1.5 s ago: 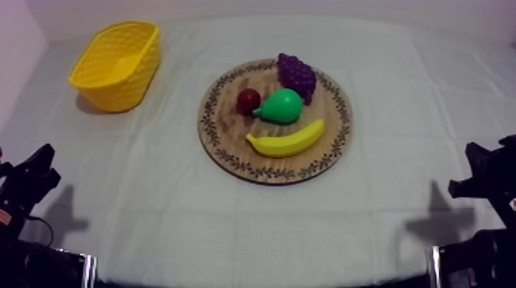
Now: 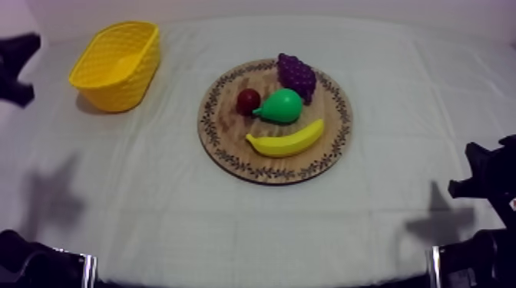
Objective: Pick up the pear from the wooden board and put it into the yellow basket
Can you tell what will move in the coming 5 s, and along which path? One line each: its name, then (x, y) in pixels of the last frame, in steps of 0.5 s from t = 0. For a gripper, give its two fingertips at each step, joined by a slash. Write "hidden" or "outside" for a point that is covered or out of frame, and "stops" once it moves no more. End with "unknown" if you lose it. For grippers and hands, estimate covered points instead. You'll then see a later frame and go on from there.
green pear: (281, 106) (281, 106) (281, 106) (281, 106) (281, 106) (276, 98) (262, 79) (248, 60) (200, 49) (130, 44) (115, 71)
small red apple: (248, 101) (248, 101) (248, 101) hidden (248, 101) hidden hidden (241, 98) (250, 101) (264, 105) (260, 107)
robot's left gripper: (43, 44)/(43, 44) outside (253, 81)/(253, 81) (239, 95)/(267, 129) (242, 88)/(279, 132) (262, 85)/(293, 123) (274, 89)/(301, 118) (258, 83)/(283, 103) outside/(207, 1) (112, 27)/(140, 32) (109, 68)/(135, 69)

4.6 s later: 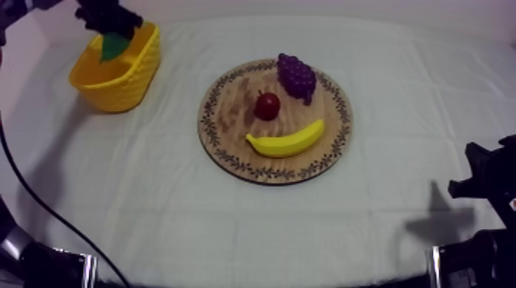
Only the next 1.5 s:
green pear: (116, 43) (116, 71) stops
small red apple: (267, 106) (257, 107) (244, 108) (241, 108)
robot's left gripper: (110, 39)/(137, 43) (109, 70)/(136, 71) (106, 44)/(122, 45) (60, 51)/(60, 51)

